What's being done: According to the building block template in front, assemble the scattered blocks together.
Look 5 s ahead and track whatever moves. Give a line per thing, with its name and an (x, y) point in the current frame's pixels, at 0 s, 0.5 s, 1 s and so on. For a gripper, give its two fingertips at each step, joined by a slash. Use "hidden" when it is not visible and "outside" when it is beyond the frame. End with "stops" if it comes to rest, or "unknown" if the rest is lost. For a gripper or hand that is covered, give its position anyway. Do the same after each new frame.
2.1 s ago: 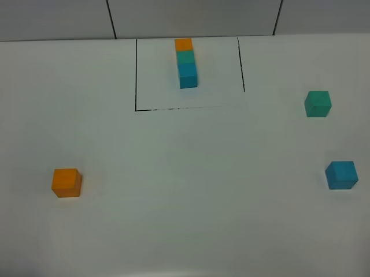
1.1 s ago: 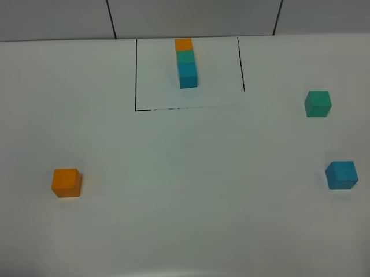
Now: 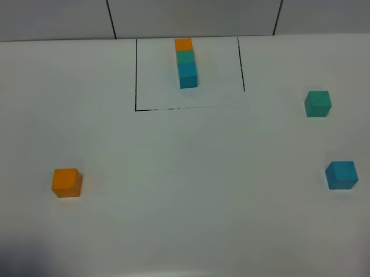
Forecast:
orange block: (67, 182) (67, 182) (67, 182) (67, 182) (67, 182) (65, 175) (114, 149) (182, 117) (196, 138) (202, 139) (205, 143)
left gripper: outside (14, 182)/(0, 192) (51, 177)/(0, 186) (81, 178)/(28, 186) (84, 189)/(38, 194) (79, 181)/(47, 182) (122, 158)/(104, 151) (185, 131)/(179, 113) (197, 153)/(194, 134) (198, 155)/(199, 135) (202, 160)/(202, 139)

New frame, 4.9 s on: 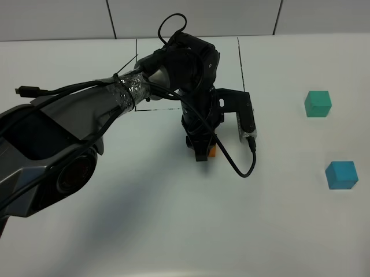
left gripper: (202, 160)/(202, 139) (203, 154)/(201, 134) (205, 145)/(199, 127) (190, 117)/(180, 102) (134, 72)/(110, 61) (60, 78)/(24, 65) (20, 95)/(0, 87) outside outside outside outside

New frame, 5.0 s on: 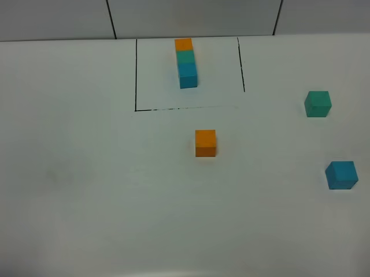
right gripper: outside outside outside outside outside outside outside (346, 121)/(369, 127) (322, 102)/(368, 103) (309, 101)/(357, 98) (305, 103)/(348, 98)

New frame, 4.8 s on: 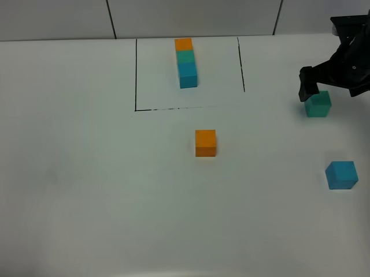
green block: (318, 104) (321, 104) (323, 105) (287, 106) (262, 118) (243, 133) (237, 140) (233, 144) (229, 143) stops
right gripper: (302, 101)/(352, 96) (307, 105)/(345, 100) (312, 110)/(337, 105) (280, 112)/(296, 102) (263, 130)/(268, 114) (250, 149)/(246, 129) (244, 159)/(240, 137) (242, 163)/(238, 141) (239, 164)/(235, 141) (238, 163)/(234, 141) (236, 161)/(234, 136)

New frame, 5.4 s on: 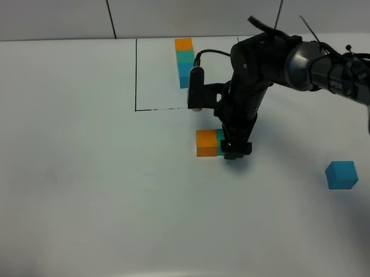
blue block: (342, 175) (342, 175) (342, 175) (343, 175) (323, 163) (287, 147) (264, 138) (259, 138) (254, 138) (252, 140) (248, 140)
right gripper: (234, 158)/(235, 130) (279, 148)/(298, 135) (315, 163)/(355, 155) (325, 178)/(364, 176) (314, 172)/(334, 162) (289, 161)/(294, 144) (273, 155)/(268, 134) (268, 154)/(264, 134) (265, 155)/(260, 134) (262, 158)/(258, 136) (258, 159)/(254, 137)

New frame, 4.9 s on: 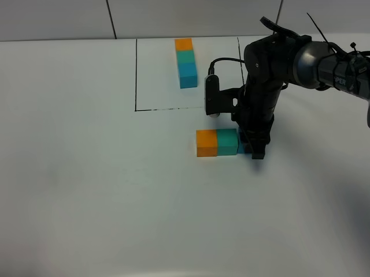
orange block: (206, 143) (206, 142) (206, 143) (206, 144) (206, 144) (206, 144) (206, 144) (202, 138) (186, 113) hidden hidden
green block: (227, 142) (227, 142) (227, 142) (227, 143) (227, 143) (227, 143) (227, 143) (222, 140) (202, 130) (204, 140) (208, 151)
blue block: (249, 140) (247, 141) (247, 141) (247, 141) (247, 141) (247, 141) (247, 141) (242, 141) (217, 145) (207, 159) (210, 168)
right gripper: (258, 159)/(254, 137) (257, 159)/(253, 137) (258, 159)/(253, 137) (267, 159)/(269, 141) (278, 159)/(290, 146) (264, 162)/(274, 144) (241, 164)/(248, 139) (217, 161)/(224, 132) (191, 139)/(217, 125) (191, 143)/(218, 141) (195, 154)/(221, 153)

